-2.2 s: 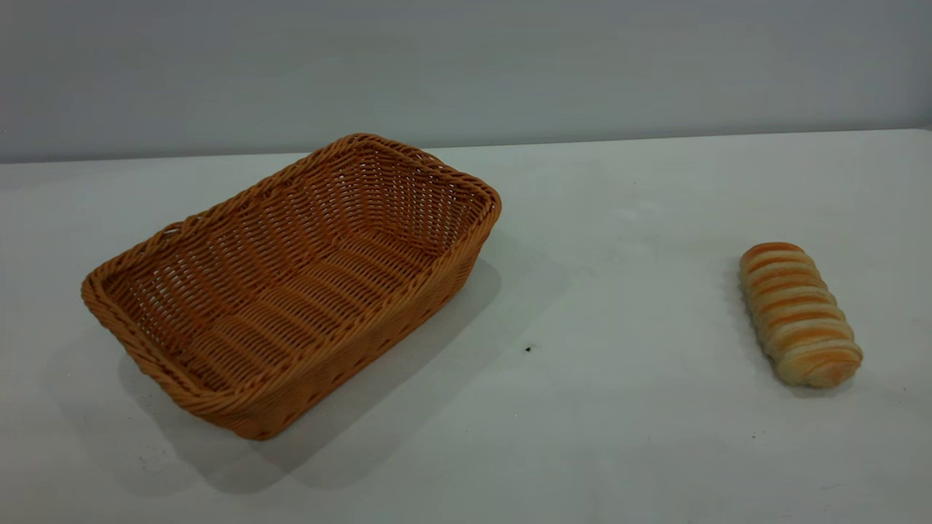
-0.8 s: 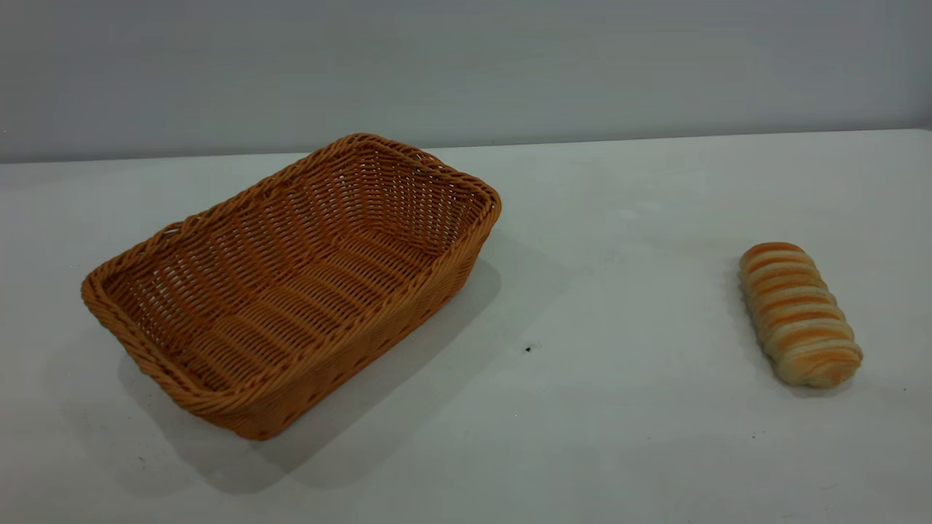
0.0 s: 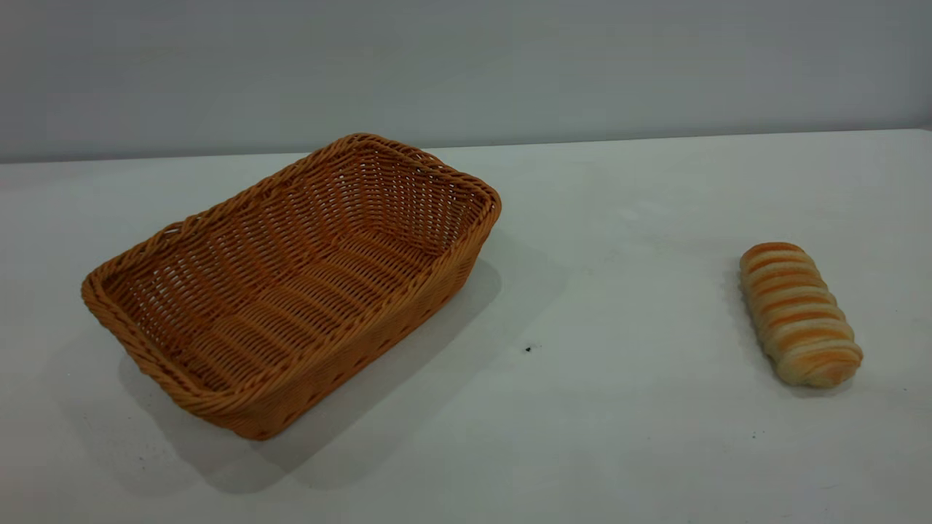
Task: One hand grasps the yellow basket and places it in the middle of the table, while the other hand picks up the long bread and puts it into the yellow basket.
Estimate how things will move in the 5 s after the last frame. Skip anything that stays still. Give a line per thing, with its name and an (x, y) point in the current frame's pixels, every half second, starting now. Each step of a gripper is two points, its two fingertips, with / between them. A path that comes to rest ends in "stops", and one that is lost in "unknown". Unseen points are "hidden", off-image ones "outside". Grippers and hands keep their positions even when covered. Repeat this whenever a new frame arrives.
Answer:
yellow-brown wicker basket: (296, 285) (296, 285) (296, 285) (296, 285) (296, 285) (296, 285) (288, 283) (291, 293) (293, 295) (298, 295) (322, 291)
robot's left gripper: outside outside outside outside/(41, 256) (57, 298)/(125, 280) (119, 316)/(181, 298) (118, 334)/(181, 318) (86, 299)/(153, 289) (55, 313)/(126, 307) (80, 346)/(147, 340) (138, 333)/(168, 328)

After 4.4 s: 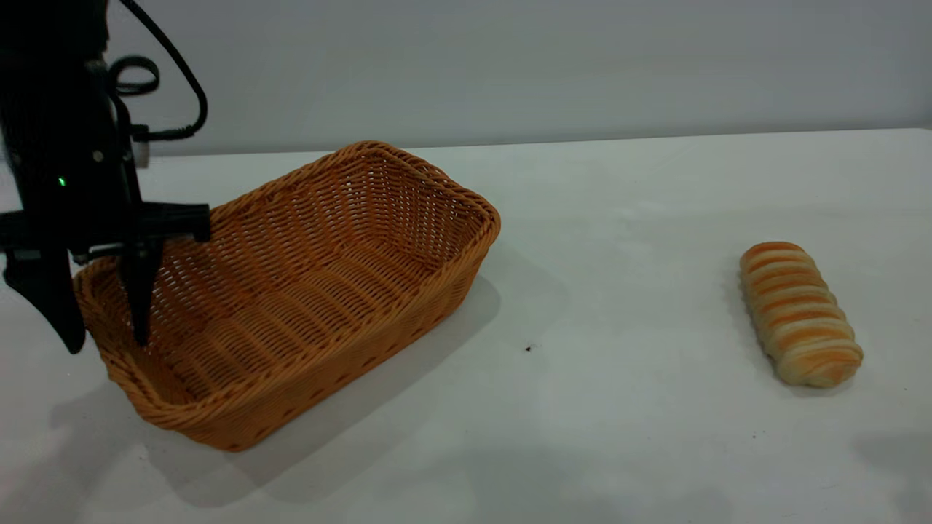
yellow-brown wicker basket: (293, 295) (318, 291) (358, 294) (432, 316) (434, 336) stops
long ridged bread: (799, 314) (799, 314) (799, 314) (799, 314) (799, 314) (799, 314) (799, 314) (800, 314) (801, 314) (802, 313) (809, 267)
robot's left gripper: (73, 338)/(141, 331) (126, 339)/(166, 333) (161, 317)/(185, 313) (248, 303)/(262, 300) (262, 294)/(275, 293) (247, 299)/(297, 291) (216, 233)/(279, 227) (182, 129)/(246, 124) (147, 37)/(216, 29) outside outside
robot's right gripper: outside outside outside outside outside outside outside (844, 231)/(925, 222) (780, 264)/(847, 256) (762, 302)/(824, 293) (780, 322)/(837, 315)

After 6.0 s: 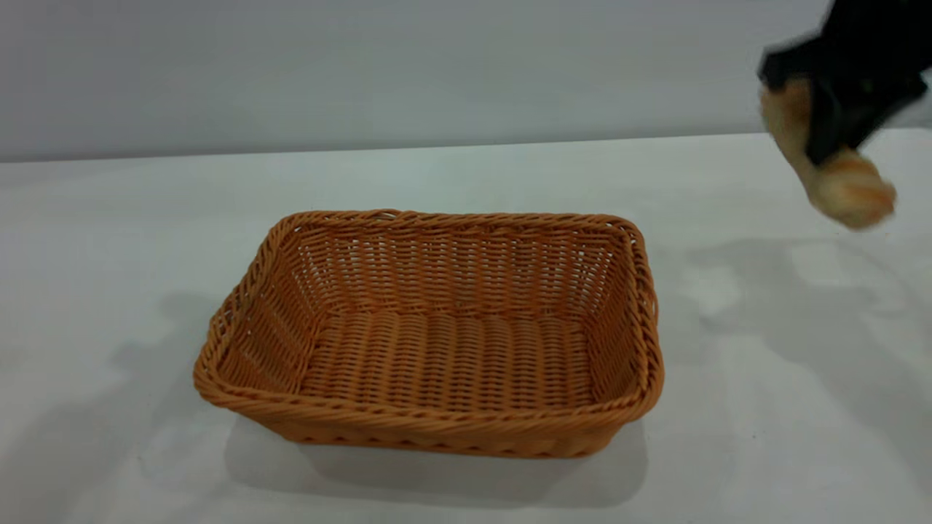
long ridged bread: (826, 151) (635, 181) (543, 259) (542, 331) (557, 347) stops
robot's right gripper: (822, 155)/(829, 153) (621, 163)/(627, 161) (540, 269)/(546, 267) (507, 290)/(553, 272) (505, 216)/(554, 193) (628, 17)/outside outside outside outside outside outside

